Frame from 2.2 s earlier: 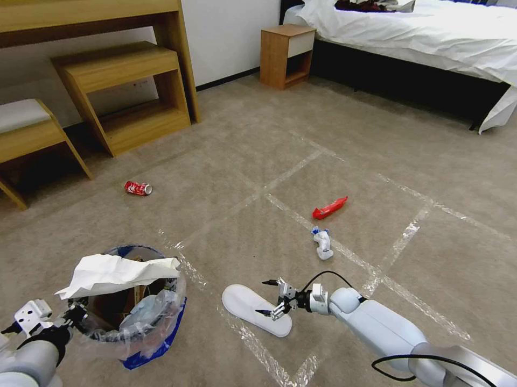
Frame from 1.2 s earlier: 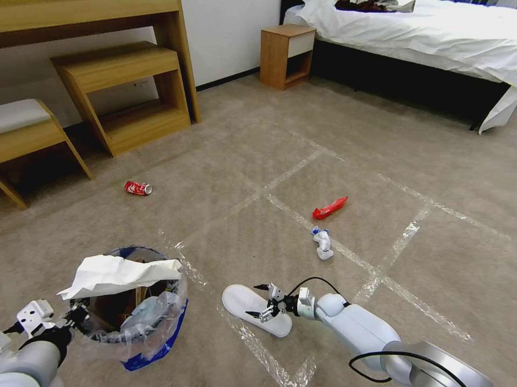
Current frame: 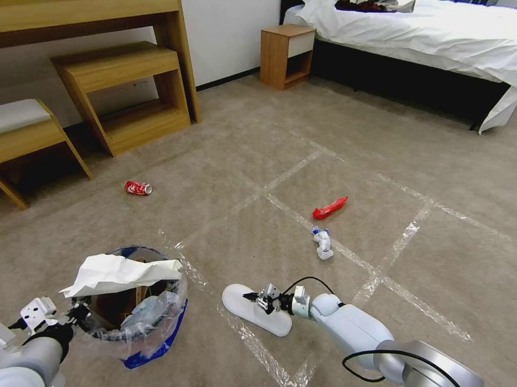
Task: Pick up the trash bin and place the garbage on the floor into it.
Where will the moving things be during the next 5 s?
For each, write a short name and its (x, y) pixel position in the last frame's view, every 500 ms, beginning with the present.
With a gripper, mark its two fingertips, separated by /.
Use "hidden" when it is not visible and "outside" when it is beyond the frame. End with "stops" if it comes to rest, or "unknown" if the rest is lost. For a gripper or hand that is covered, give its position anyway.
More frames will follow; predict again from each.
white slipper: (257, 310) (255, 300) (252, 259) (246, 203) (190, 177) (138, 209) (131, 234) (136, 253) (132, 263) (124, 265) (117, 266)
trash bin with plastic liner: (131, 305) (129, 303) (129, 305) (132, 306) (134, 308) (137, 306) (137, 305) (137, 304) stops
robot's left gripper: (88, 299)/(89, 299) (87, 297)/(87, 297) (87, 298)/(87, 298) (89, 301)/(90, 300) (94, 301)/(94, 301) (96, 300)/(96, 300) (94, 298)/(94, 298) (94, 295)/(94, 295) stops
robot's right gripper: (246, 295)/(245, 298) (244, 287)/(244, 288) (238, 256)/(238, 256) (248, 193)/(248, 193) (195, 149)/(195, 149) (134, 195)/(134, 195) (112, 232)/(112, 232) (124, 248)/(124, 249) (126, 253)/(126, 254) (111, 251)/(111, 251) (108, 251)/(108, 251)

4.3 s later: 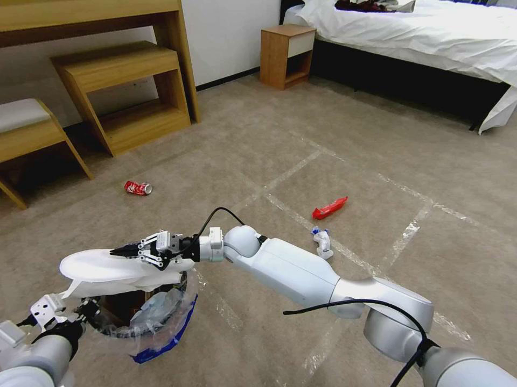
white slipper: (127, 264) (120, 266) (112, 265) (110, 270) (111, 274) (120, 277) (120, 281) (119, 280) (116, 275) (108, 284) (108, 284)
trash bin with plastic liner: (141, 302) (141, 303) (140, 302) (137, 302) (134, 302) (131, 306) (132, 306) (134, 306) (136, 302) stops
white paper sheet: (123, 279) (122, 280) (121, 280) (122, 285) (121, 289) (124, 293) stops
robot's right gripper: (116, 253)/(116, 253) (109, 251)/(109, 251) (100, 251)/(99, 251) (97, 274)/(97, 275) (98, 280)/(97, 280) (105, 284)/(105, 284) (103, 286)/(103, 286) (104, 285)/(104, 285) (102, 280)/(102, 281) (90, 272)/(90, 272) (100, 301)/(100, 301)

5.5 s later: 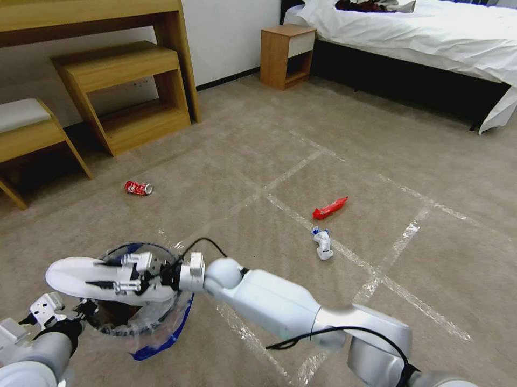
white slipper: (110, 280) (112, 280) (106, 280) (97, 278) (90, 276) (93, 277) (100, 278) (101, 278) (102, 280) stops
trash bin with plastic liner: (137, 300) (137, 301) (132, 301) (124, 299) (118, 298) (122, 299) (127, 301) (129, 301) stops
white paper sheet: (127, 290) (127, 291) (122, 292) (113, 289) (107, 288) (110, 289) (116, 291) (118, 291) (120, 293) stops
crumpled white and blue plastic wrapper: (322, 243) (322, 243) (322, 243) hidden hidden hidden (322, 243) (322, 243) (322, 243) (323, 247) (328, 263)
robot's left gripper: (96, 294)/(96, 294) (96, 293)/(96, 293) (92, 295)/(92, 295) (76, 292)/(76, 292) (70, 288)/(70, 288) (76, 292)/(76, 292) (82, 292)/(82, 292) (83, 293)/(83, 293) (86, 297)/(86, 297) stops
robot's right gripper: (99, 260)/(91, 280) (110, 213)/(93, 251) (111, 183)/(91, 222) (142, 130)/(117, 163) (231, 148)/(205, 167) (337, 183)/(308, 184) (396, 196)/(358, 199) (427, 217)/(380, 217) (417, 224)/(371, 225) (413, 227)/(367, 229) (407, 227)/(364, 229)

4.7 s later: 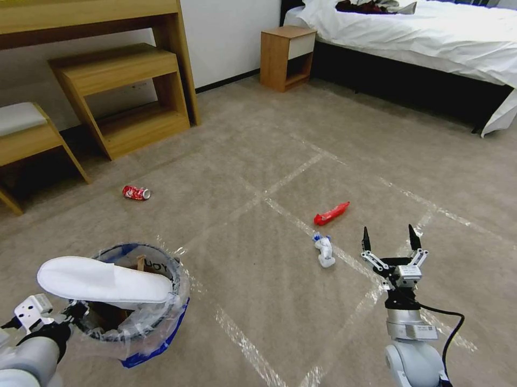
crumpled white and blue plastic wrapper: (324, 250) (331, 273) (339, 304) (345, 325) (348, 339) (352, 352) stops
robot's right gripper: (411, 228)/(366, 229) (404, 228)/(361, 230) (401, 229)/(358, 231) (397, 231)/(355, 234) (401, 224)/(359, 227) (420, 227)/(385, 236) (390, 278)/(365, 296) (383, 306)/(360, 325) (379, 313)/(355, 330) (369, 331)/(346, 349) (360, 345)/(338, 363)

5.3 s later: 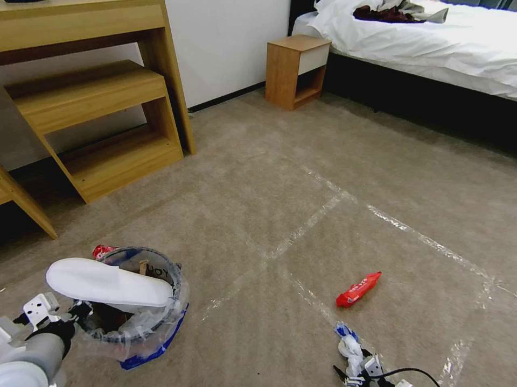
crumpled white and blue plastic wrapper: (351, 352) (342, 349) (334, 336) (330, 205) (280, 192) (226, 197) (166, 228) (121, 254) (132, 251) (140, 248) (139, 253)
robot's right gripper: (356, 348)/(334, 366) (342, 347)/(329, 356) (331, 338)/(330, 339) (326, 208)/(326, 208) (274, 168)/(274, 168) (208, 199)/(207, 199) (125, 230)/(125, 231) (114, 265)/(114, 266) (133, 257)/(133, 257) (138, 254)/(137, 254) (138, 257)/(138, 258)

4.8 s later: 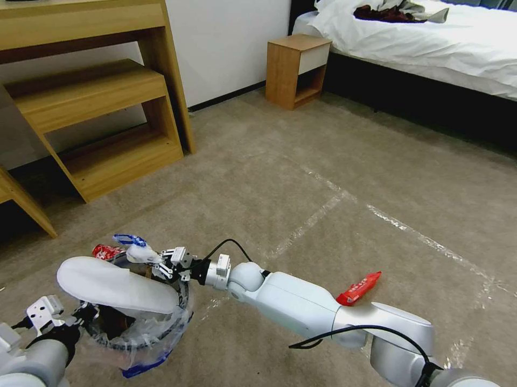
trash bin with plastic liner: (137, 311) (138, 309) (139, 306) (141, 304) (141, 303) (141, 302) (138, 301) (136, 300) (137, 299) (141, 300) (144, 301)
crumpled white and blue plastic wrapper: (141, 252) (136, 255) (131, 258) (125, 260) (133, 258) (138, 257) (139, 260) (139, 258) (139, 258) (143, 259) (145, 260)
robot's right gripper: (138, 256)/(138, 256) (131, 262)/(131, 262) (126, 266)/(126, 267) (130, 254)/(121, 277) (136, 243)/(122, 283) (141, 229)/(126, 268) (156, 150)/(133, 189) (278, 120)/(247, 135) (362, 173)/(327, 178) (402, 205)/(360, 206) (401, 222)/(357, 223)

